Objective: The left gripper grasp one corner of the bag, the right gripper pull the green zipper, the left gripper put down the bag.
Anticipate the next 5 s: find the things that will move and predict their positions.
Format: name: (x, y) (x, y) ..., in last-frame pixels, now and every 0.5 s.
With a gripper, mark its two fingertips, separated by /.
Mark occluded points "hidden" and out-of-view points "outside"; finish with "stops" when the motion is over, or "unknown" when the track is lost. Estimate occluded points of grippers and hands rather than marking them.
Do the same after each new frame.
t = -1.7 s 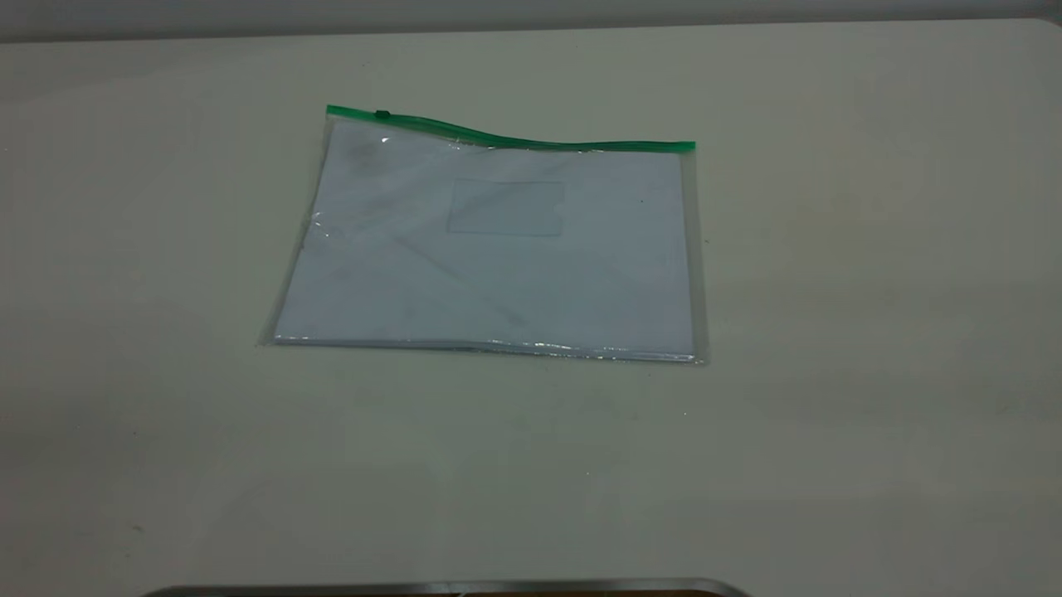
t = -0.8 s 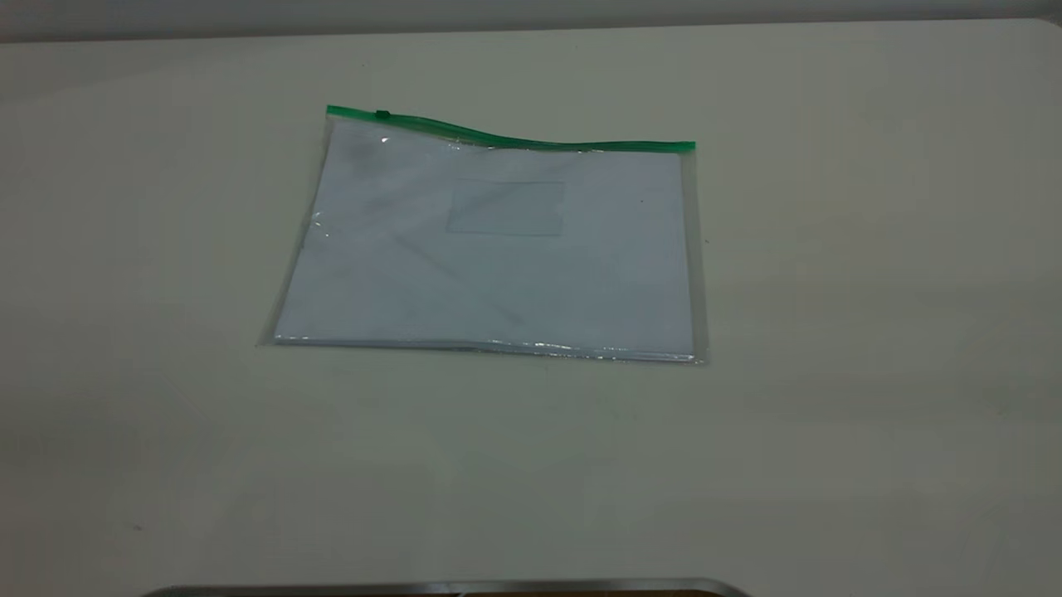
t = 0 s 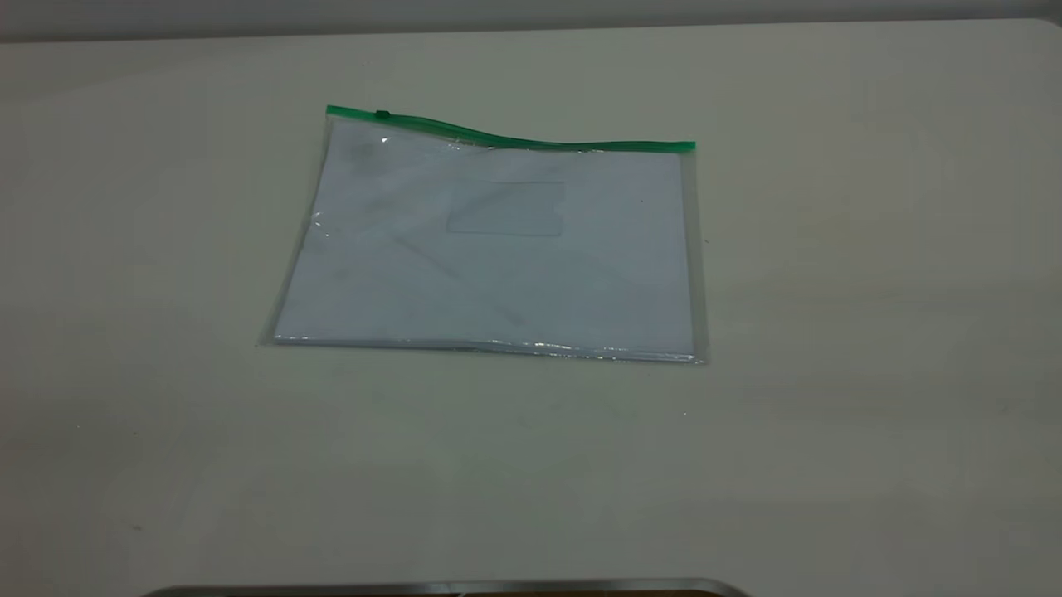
clear document bag with green zipper: (494, 244) (494, 244) (494, 244) (494, 244) (494, 244) (494, 244) (494, 244) (494, 244) (493, 239) (499, 227) (557, 236)
robot's left gripper: outside outside outside outside (128, 67)/(191, 61) (229, 120)/(279, 111) (297, 144)/(339, 133) (333, 159)/(373, 151) (360, 167)/(391, 163) (386, 149)/(388, 149) (448, 91)/(448, 94)

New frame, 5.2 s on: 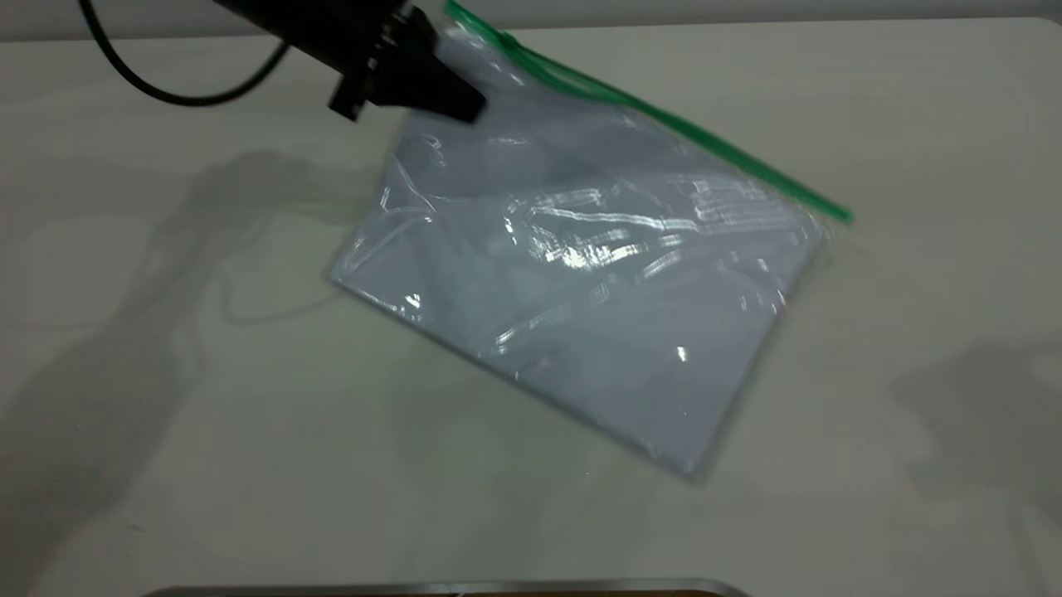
clear document bag with green zipper: (582, 242) (637, 323) (650, 333) (674, 333) (693, 337) (708, 332) (718, 328) (718, 325) (676, 299) (640, 297) (621, 298)
robot's left gripper: (482, 104)/(481, 107) (568, 163)/(566, 168) (593, 169)/(591, 174) (619, 161)/(617, 166) (639, 166)/(637, 171) (649, 158)/(648, 163) (654, 153)/(653, 158) (656, 154)/(655, 158) (643, 122)/(643, 126) (630, 104)/(630, 108) (618, 114)/(617, 118)
robot's right gripper: outside (837, 95)/(880, 71) (685, 108)/(715, 88) (649, 123)/(676, 105) (647, 119)/(674, 102) (650, 117)/(672, 104) (658, 113)/(668, 107) (676, 113)/(678, 111) (696, 116)/(698, 115) (695, 130)/(697, 128) (691, 153)/(693, 152)

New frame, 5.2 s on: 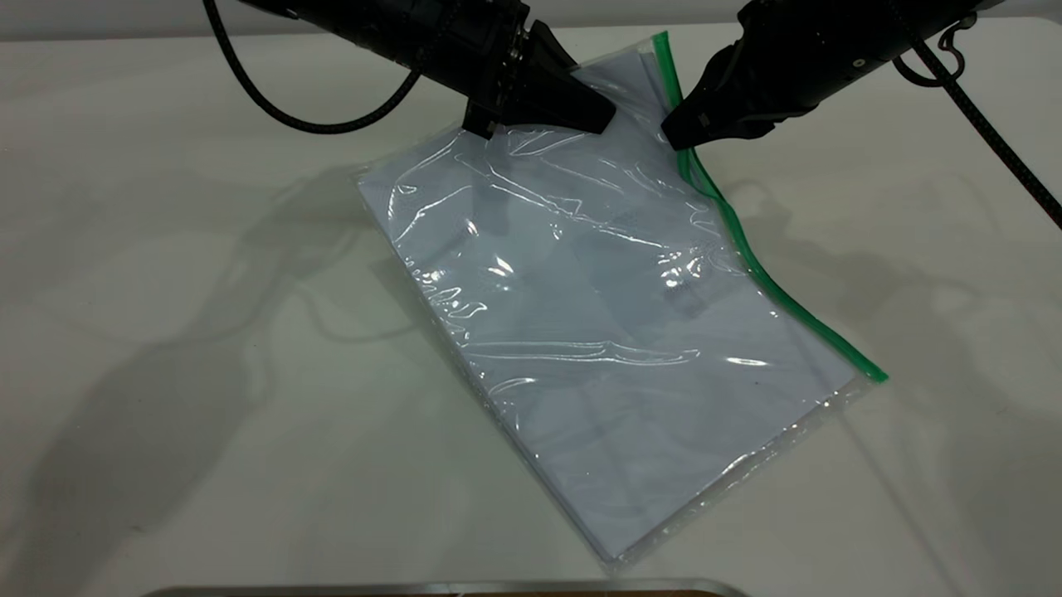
clear document bag with green zipper: (616, 297) (610, 296) (598, 280) (589, 267) (590, 261) (592, 265) (590, 275) (581, 279) (580, 285) (580, 290) (581, 294)
robot's left gripper: (612, 111)/(612, 115) (609, 108)/(609, 112) (595, 100)/(595, 104) (566, 90)/(566, 93) (537, 93)/(537, 96) (517, 103)/(517, 106) (496, 128)/(497, 131) (486, 128)/(487, 136) (461, 87)/(479, 118) outside outside
robot's right gripper: (687, 152)/(689, 150) (686, 152)/(689, 150) (684, 151)/(687, 148) (703, 197)/(706, 194) (734, 214)/(737, 211) (776, 252)/(779, 249) (843, 288)/(847, 284) (883, 289)/(894, 279) (876, 275)/(916, 244) outside outside

